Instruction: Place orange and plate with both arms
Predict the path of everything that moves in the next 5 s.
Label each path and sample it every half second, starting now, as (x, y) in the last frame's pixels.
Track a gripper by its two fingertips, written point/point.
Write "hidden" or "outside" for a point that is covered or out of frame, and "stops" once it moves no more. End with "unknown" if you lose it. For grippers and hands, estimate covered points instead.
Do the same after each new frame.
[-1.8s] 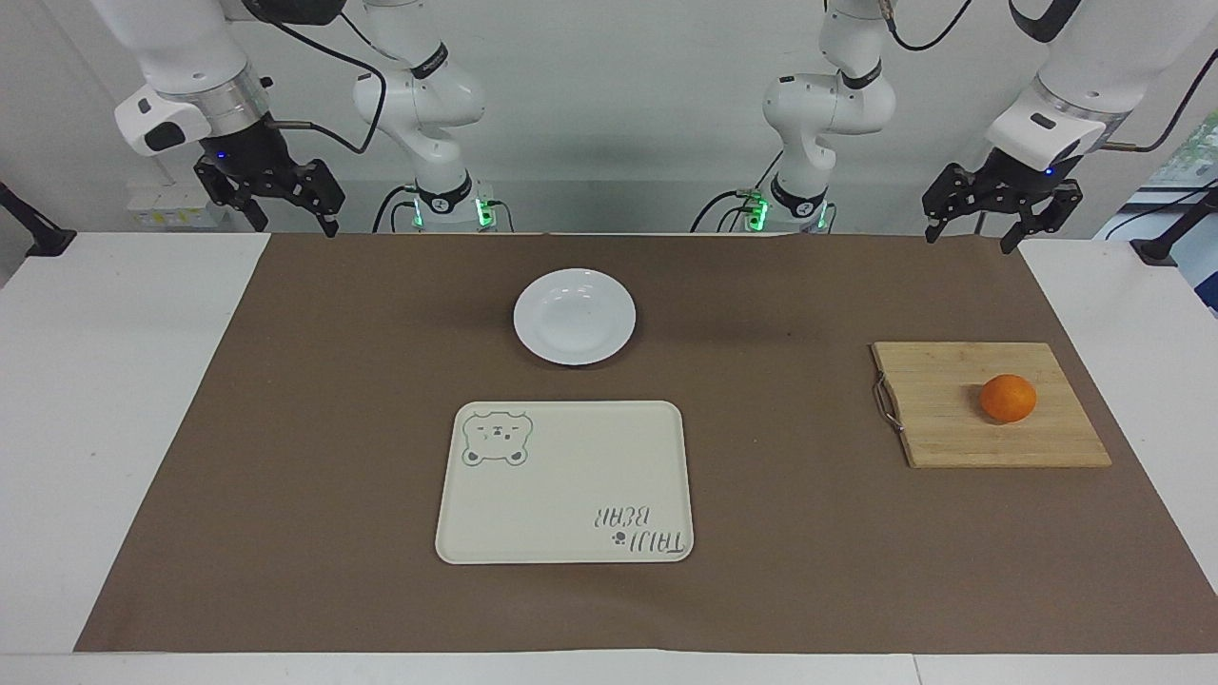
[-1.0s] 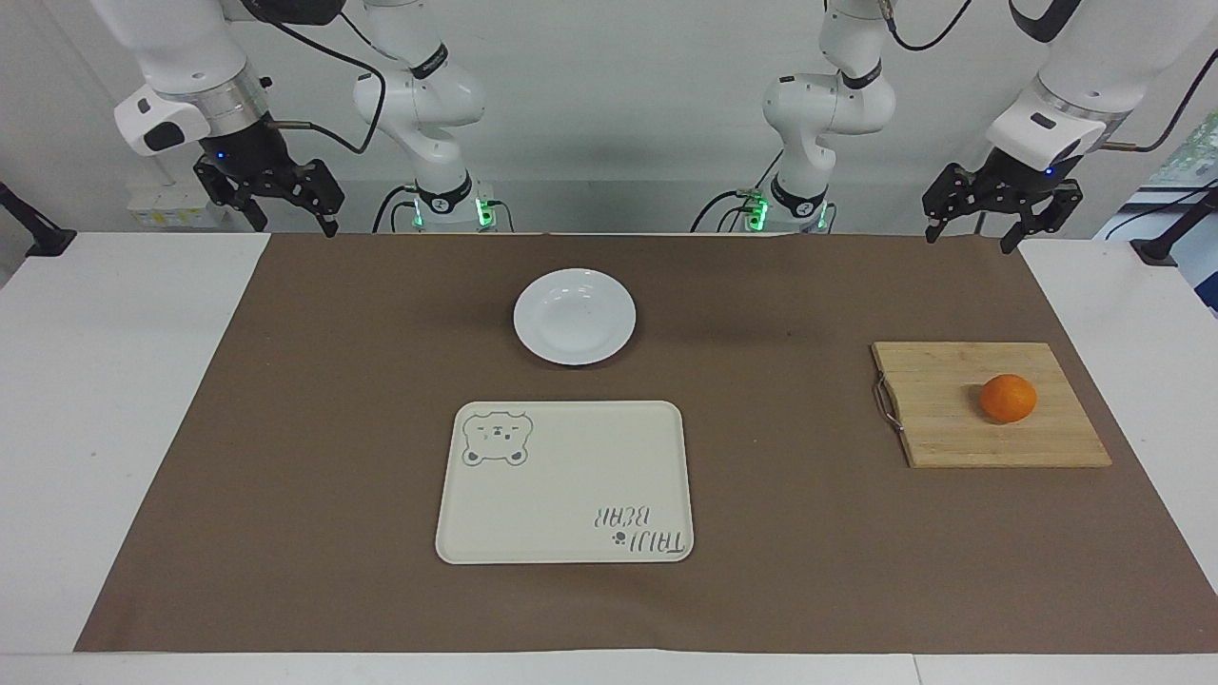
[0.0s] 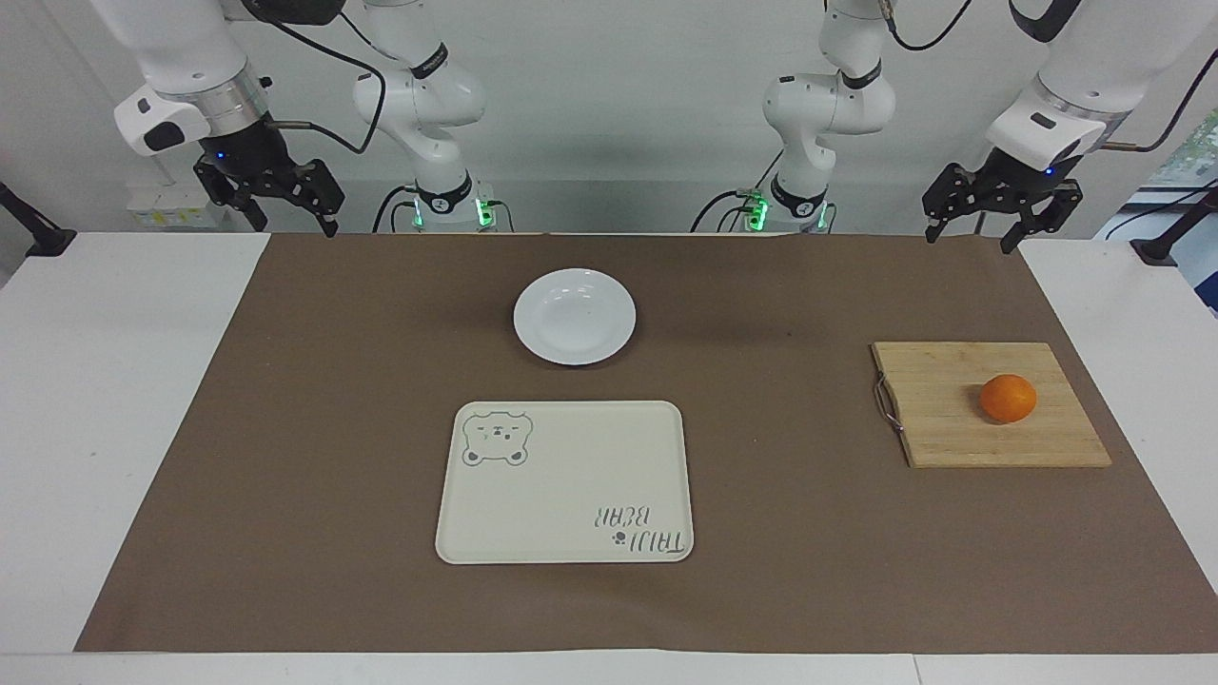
orange: (1009, 398) (1009, 398) (1009, 398) (1009, 398) (1009, 398) (1009, 398) (1007, 398) (1009, 398) (983, 414) (891, 417) (770, 399)
robot's left gripper: (936, 237)/(1006, 246) (938, 239)/(1009, 248) (977, 257)/(1050, 266) (1018, 334)/(1089, 344) (1023, 395)/(1087, 405) (993, 407)/(1048, 416) (985, 397)/(1039, 404) (989, 399)/(1033, 405) (963, 411)/(1010, 421) (890, 421)/(937, 432) (742, 401)/(787, 410)

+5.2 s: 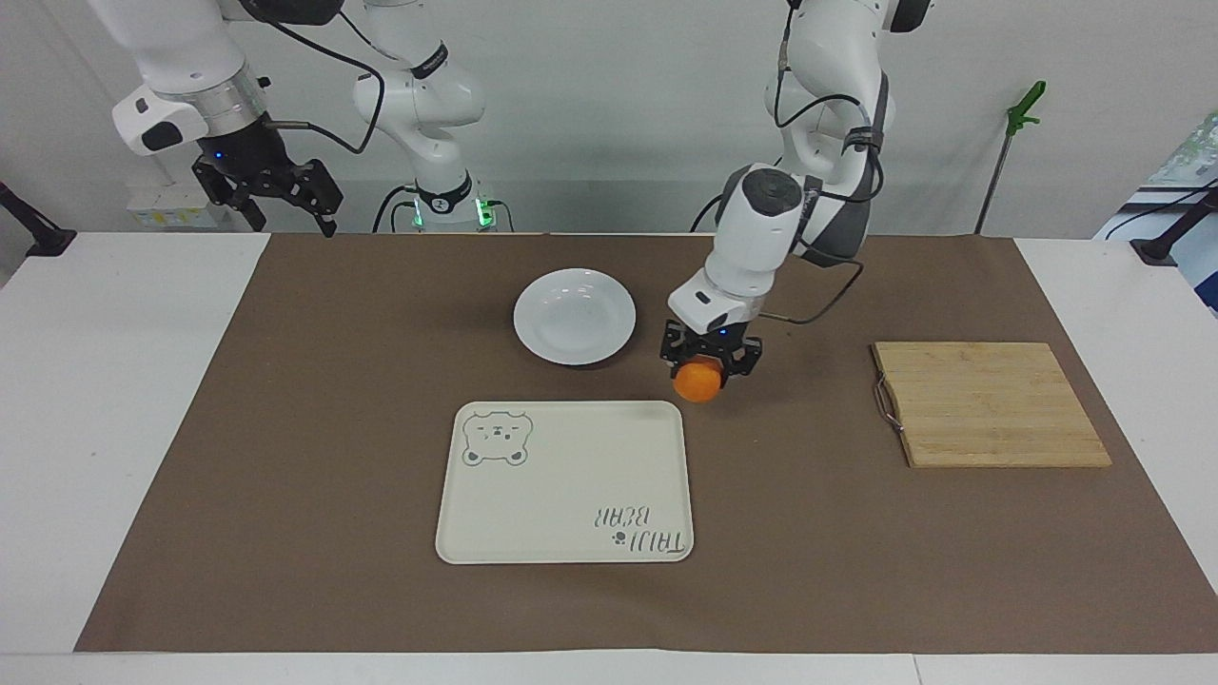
orange: (698, 379) (610, 330) (592, 314) stops
robot's left gripper: (674, 377)/(717, 386) (587, 326)/(626, 338) (572, 310)/(608, 324) (558, 307)/(601, 322) (561, 308)/(609, 323) (614, 302)/(667, 319) (756, 314)/(816, 333) (847, 285)/(915, 301) (903, 249)/(975, 262) (931, 242)/(1002, 253) (926, 251)/(996, 262)
robot's right gripper: (263, 225)/(329, 231) (261, 226)/(327, 230) (262, 226)/(329, 229) (264, 224)/(330, 227) (264, 224)/(330, 226) (264, 224)/(331, 226) (316, 242)/(377, 235) (367, 277)/(421, 258) (432, 326)/(477, 309) (470, 340)/(507, 325) (509, 342)/(543, 327)

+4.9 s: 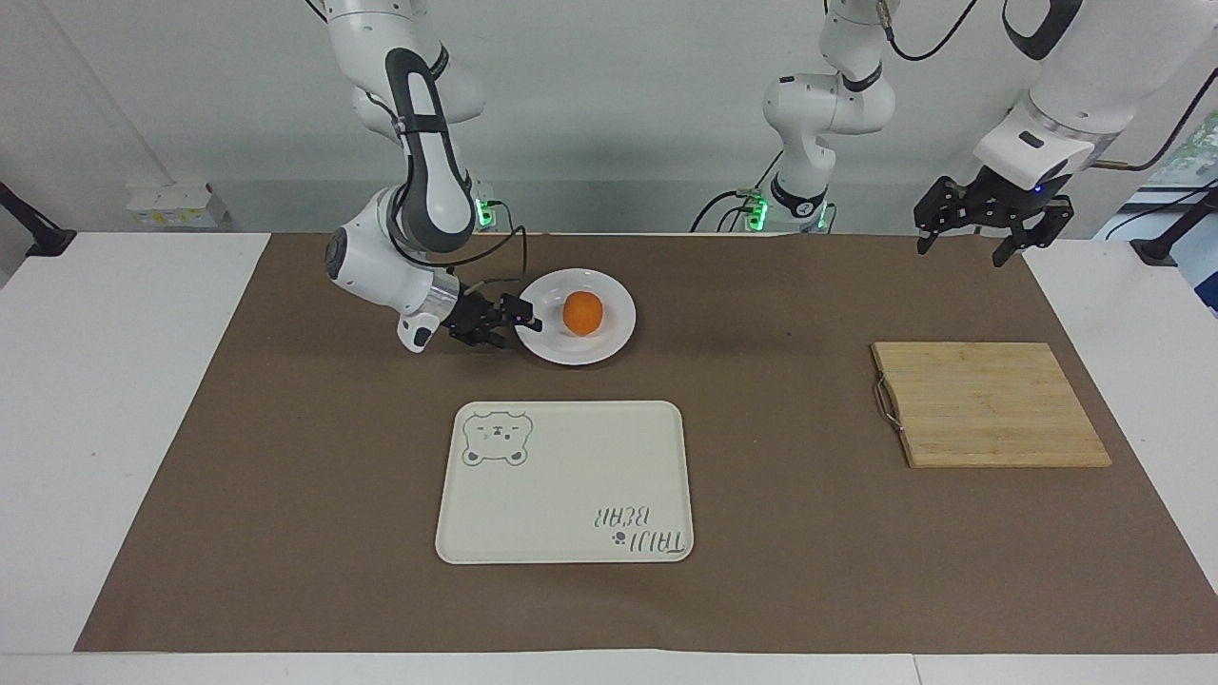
orange: (582, 314) (582, 314) (582, 314) (594, 316) (605, 330) (601, 339) (603, 341) (616, 373) (623, 445) (632, 471) (630, 470)
white plate: (575, 316) (575, 316) (575, 316) (586, 316) (588, 316) (574, 327) (572, 329) (582, 369) (587, 444) (594, 471) (593, 474)
robot's right gripper: (502, 343)/(536, 328) (512, 338)/(546, 322) (513, 328)/(545, 314) (530, 324)/(537, 320) (535, 323)/(537, 322) (518, 335)/(520, 333) (518, 350)/(519, 349) (519, 386)/(521, 385) (519, 454)/(520, 453) (533, 471)/(535, 470) (524, 474)/(526, 473)

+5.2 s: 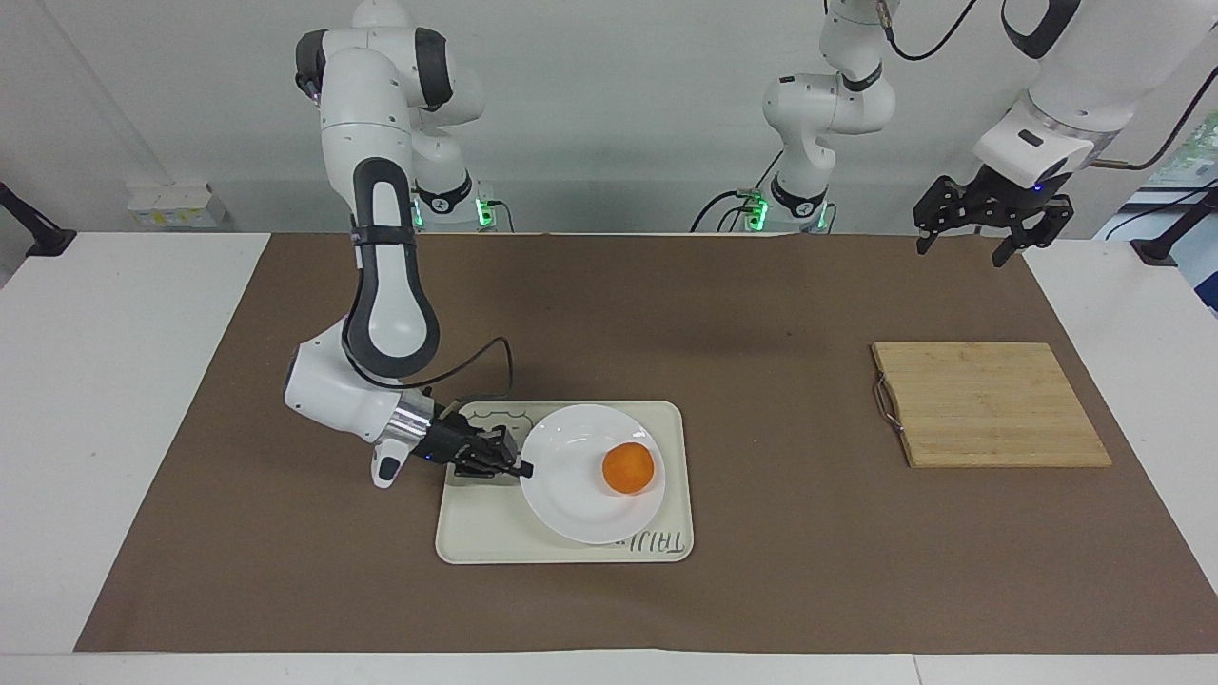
orange: (628, 468) (609, 464) (603, 464) stops
robot's right gripper: (520, 474)/(522, 473) (514, 473)/(516, 472) (494, 477)/(511, 467) (445, 461)/(492, 448) (403, 412)/(461, 409) (334, 353)/(395, 356) (278, 286)/(341, 293) (277, 222)/(342, 228) (273, 226)/(341, 228) stops

